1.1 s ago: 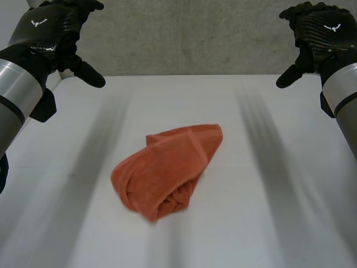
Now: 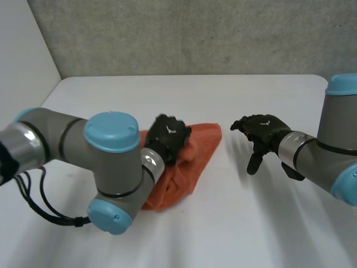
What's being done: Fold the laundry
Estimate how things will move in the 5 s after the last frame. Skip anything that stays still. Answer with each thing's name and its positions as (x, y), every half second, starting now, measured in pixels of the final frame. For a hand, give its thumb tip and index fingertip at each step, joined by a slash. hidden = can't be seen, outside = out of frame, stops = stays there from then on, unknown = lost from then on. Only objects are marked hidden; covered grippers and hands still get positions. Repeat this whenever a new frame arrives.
orange towel: (166, 167) (163, 156) (176, 61) (167, 133) (170, 173) (168, 172) (168, 172) (166, 167) (164, 163) (163, 161) (168, 164)
left robot hand: (177, 159)/(190, 130) (142, 126)/(154, 92) (81, 7)/(88, 0) (101, 118)/(108, 76) (125, 165)/(138, 117) (171, 180)/(186, 152) (171, 181)/(185, 161) (160, 167)/(172, 146) (150, 158)/(161, 139) (143, 153)/(154, 134) (138, 156)/(148, 138)
right robot hand: (250, 173)/(231, 128) (172, 188)/(150, 147) (218, 38)/(219, 25) (218, 130)/(202, 99) (233, 165)/(209, 117) (266, 185)/(242, 140) (268, 186)/(245, 141) (247, 188)/(221, 154) (234, 163)/(214, 136) (246, 146)/(226, 116) (257, 146)/(238, 120)

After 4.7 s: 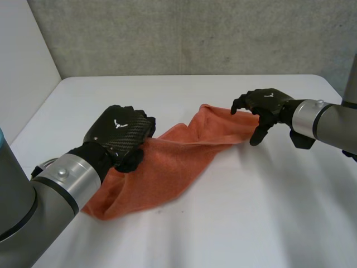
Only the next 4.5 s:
orange towel: (165, 162) (170, 166) (175, 169) (170, 137) (170, 68) (180, 113) (184, 142) (183, 146) (185, 145) (186, 142)
left robot hand: (141, 154)/(151, 136) (137, 158)/(147, 139) (133, 162)/(143, 143) (124, 109)/(134, 90) (91, 107)/(102, 78) (90, 143)/(103, 108) (87, 163)/(101, 128) (91, 169)/(104, 138) (100, 174)/(113, 149) (98, 158)/(105, 143)
right robot hand: (253, 143)/(233, 113) (260, 148)/(241, 124) (267, 152)/(250, 134) (271, 102)/(258, 89) (268, 98)/(255, 78) (265, 138)/(252, 120) (263, 165)/(249, 147) (262, 170)/(248, 152) (263, 169)/(249, 152) (265, 165)/(251, 148)

